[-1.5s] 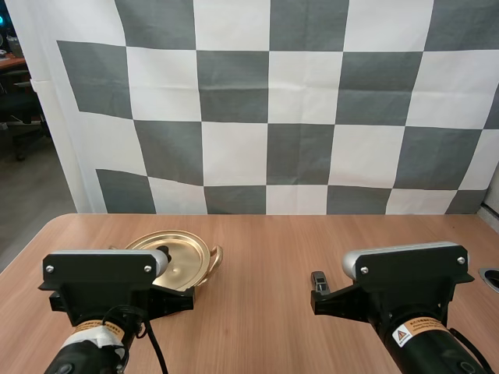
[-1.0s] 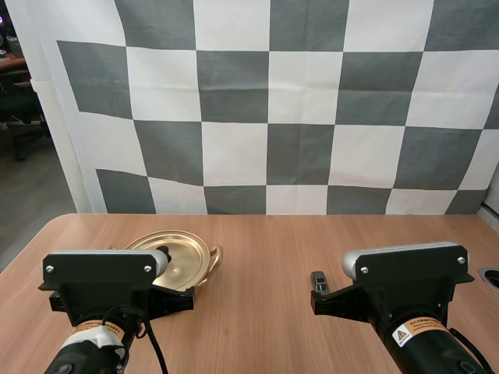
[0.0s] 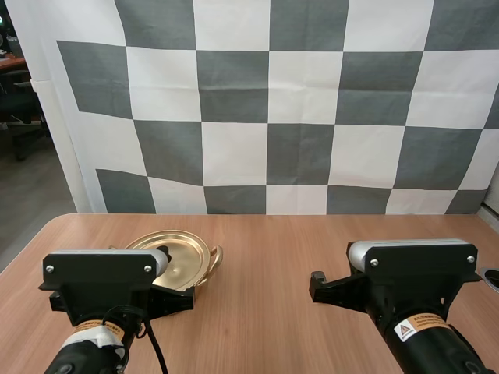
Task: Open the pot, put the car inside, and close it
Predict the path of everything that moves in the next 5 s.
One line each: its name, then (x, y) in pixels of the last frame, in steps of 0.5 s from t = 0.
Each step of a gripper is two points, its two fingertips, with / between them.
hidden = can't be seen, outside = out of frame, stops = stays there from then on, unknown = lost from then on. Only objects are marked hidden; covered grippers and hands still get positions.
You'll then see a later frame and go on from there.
robot's left gripper: (146, 265)/(146, 265) (136, 225)/(136, 225) (97, 104)/(97, 104) (128, 79)/(128, 79) (147, 140)/(147, 140) (133, 205)/(133, 205) (134, 209)/(134, 209) (142, 205)/(143, 206) (128, 207)/(167, 225) (151, 214)/(189, 224) (148, 233)/(185, 241)
robot's right gripper: (354, 251)/(354, 251) (379, 198)/(380, 198) (397, 157)/(397, 157) (352, 222)/(352, 222) (353, 227)/(353, 227) (354, 170)/(354, 170) (340, 182)/(340, 182) (340, 192)/(340, 192) (338, 194)/(338, 194) (338, 201)/(338, 201) (338, 202)/(338, 202)

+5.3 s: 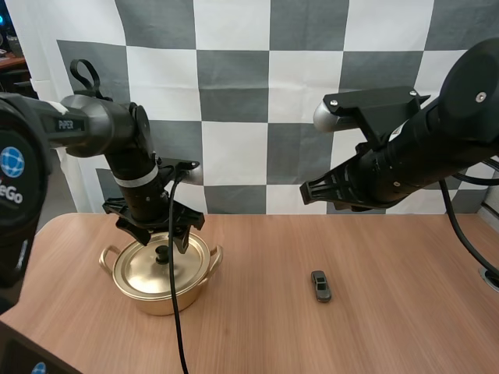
gold pot lid with black knob: (161, 263) (161, 263) (161, 263) (161, 263) (162, 263) (161, 262) (160, 194) (118, 104) (86, 47) (98, 94) (110, 103)
robot's left gripper: (149, 242)/(186, 249) (150, 252)/(186, 260) (151, 246)/(187, 254) (152, 251)/(187, 260) (161, 255)/(175, 257) (159, 254)/(173, 256) (157, 190)/(172, 192) (117, 39)/(138, 43) (64, 20)/(96, 27) (81, 93)/(110, 99) (93, 92)/(121, 98)
robot's right gripper: (338, 202)/(338, 202) (338, 204)/(338, 203) (339, 204)/(339, 204) (340, 203)/(340, 203) (340, 203)/(340, 203) (340, 203)/(340, 203) (340, 202)/(340, 202) (344, 194)/(344, 194) (345, 207)/(345, 207) (328, 249)/(329, 249) (318, 249)/(354, 240)

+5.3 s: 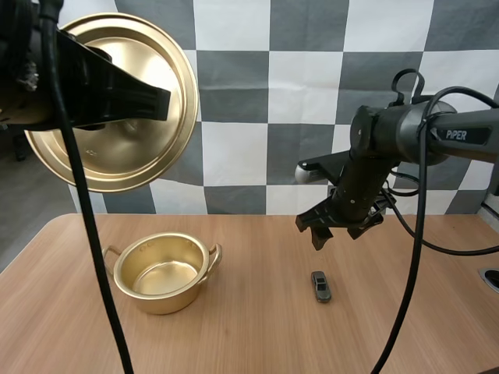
gold pot lid with black knob: (110, 103) (110, 103) (110, 103) (110, 103) (110, 103) (110, 103) (77, 98) (23, 89) (2, 90) stops
dark gray toy car: (320, 286) (320, 286) (320, 286) (320, 286) (320, 286) (322, 287) (307, 247) (281, 178) (206, 185) (189, 231) (177, 245)
robot's left gripper: (93, 92)/(121, 98) (93, 92)/(121, 98) (93, 92)/(121, 98) (93, 92)/(121, 98) (93, 92)/(121, 98) (93, 92)/(121, 98) (90, 91)/(118, 98) outside/(39, 88) outside outside outside
robot's right gripper: (317, 244)/(352, 234) (307, 267)/(342, 259) (308, 277)/(342, 269) (307, 292)/(339, 285) (306, 296)/(337, 288) (312, 294)/(326, 290) (297, 247)/(312, 244) (270, 175)/(285, 174) (195, 179)/(209, 178) (177, 228)/(190, 223) (166, 245)/(179, 240)

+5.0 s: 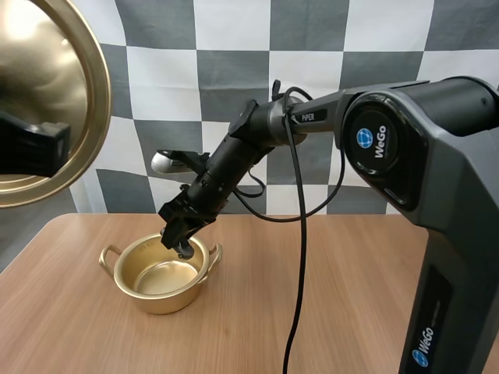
gold pot lid with black knob: (3, 90) (3, 90) (3, 90) (3, 90) (3, 90) (3, 90) (3, 90) (4, 96) (11, 125) (66, 180) (128, 195)
dark gray toy car: (177, 245) (164, 251) (150, 256) (154, 263) (158, 269) (159, 274) (158, 277) stops
robot's left gripper: outside outside outside outside outside outside outside outside outside (64, 181)/(90, 188) (123, 182)/(141, 187)
robot's right gripper: (166, 245)/(179, 240) (150, 278)/(161, 271) (140, 257)/(151, 250) (150, 271)/(160, 263) (151, 277)/(162, 270) (146, 275)/(163, 266) (140, 277)/(165, 265) (138, 270)/(164, 258) (144, 229)/(169, 214) (247, 60)/(282, 53) outside

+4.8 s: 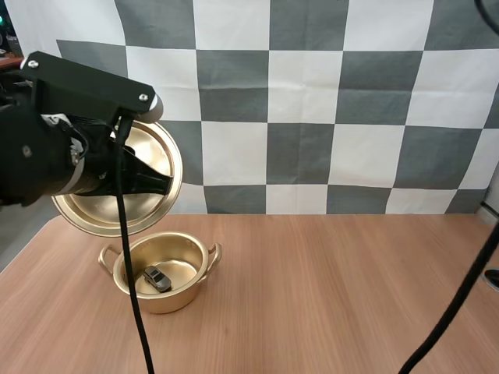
gold pot lid with black knob: (116, 176) (145, 224) (154, 246) (158, 256) (159, 259) (160, 263) stops
robot's left gripper: (108, 165)/(129, 171) (141, 212)/(157, 217) (153, 232)/(167, 235) (157, 244)/(170, 248) (157, 244)/(171, 246) (145, 240)/(178, 254) (141, 221)/(175, 234) (139, 216)/(173, 232) (136, 195)/(169, 211) (142, 133)/(142, 133) (103, 12)/(103, 12)
robot's right gripper: outside outside outside outside outside outside outside outside outside outside (382, 41)/(382, 41)

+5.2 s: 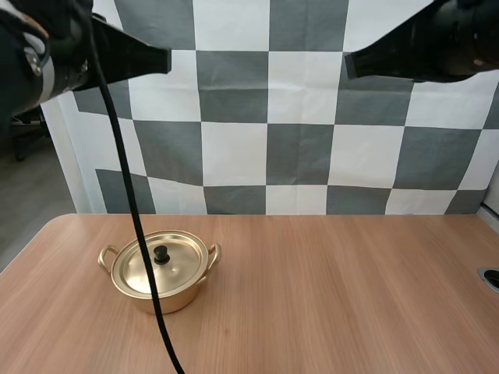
robot's left gripper: (108, 39)/(108, 39) (108, 93)/(108, 93) (116, 152)/(116, 152) (153, 265)/(153, 265) stops
robot's right gripper: (399, 56)/(399, 56) (368, 161)/(368, 161) (348, 182)/(348, 182) (357, 235)/(357, 235) (358, 246)/(358, 246) (352, 258)/(352, 258) (346, 257)/(347, 257) (345, 264)/(345, 264) (370, 238)/(370, 238) (363, 265)/(363, 265) (363, 265)/(363, 265)

